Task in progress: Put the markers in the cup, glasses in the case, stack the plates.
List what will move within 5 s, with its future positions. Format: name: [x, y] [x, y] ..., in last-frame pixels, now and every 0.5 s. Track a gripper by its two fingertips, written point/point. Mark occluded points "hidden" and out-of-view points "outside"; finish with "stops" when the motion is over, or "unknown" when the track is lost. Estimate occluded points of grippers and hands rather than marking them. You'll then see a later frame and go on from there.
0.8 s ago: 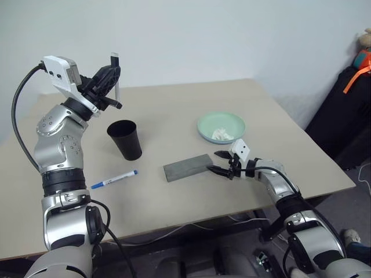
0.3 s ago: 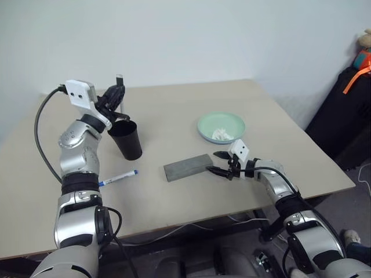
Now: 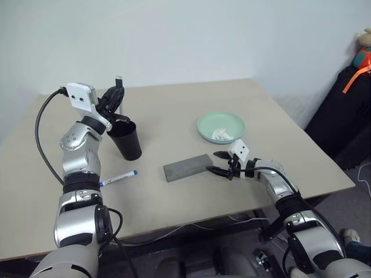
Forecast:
white marker with black cap: [120, 98] [119, 103] [119, 103] [119, 106] [128, 134] hidden hidden hidden hidden hidden hidden
white marker with blue cap: [114, 180] [114, 180] [114, 180] [114, 180] [114, 180] [114, 180] [114, 180] [114, 180] [114, 180] [115, 180] [124, 176]
left gripper: [119, 86]/[123, 88] [117, 90]/[122, 92] [117, 90]/[122, 92] [117, 94]/[121, 96] [119, 105]/[129, 107] [115, 95]/[128, 99] [111, 85]/[127, 94] [118, 127]/[128, 141] [121, 164]/[126, 179] [119, 172]/[122, 183] [127, 171]/[130, 177]

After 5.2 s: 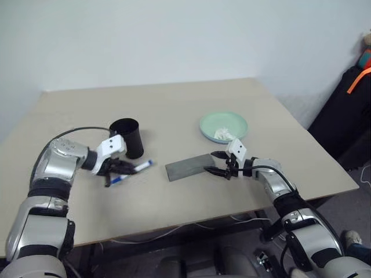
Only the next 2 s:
white marker with blue cap: [132, 172] [136, 99] [114, 97] [120, 117] [126, 138]
left gripper: [134, 166]/[137, 172] [134, 94]/[140, 97] [113, 93]/[118, 94] [118, 117]/[127, 123] [123, 141]/[137, 151]

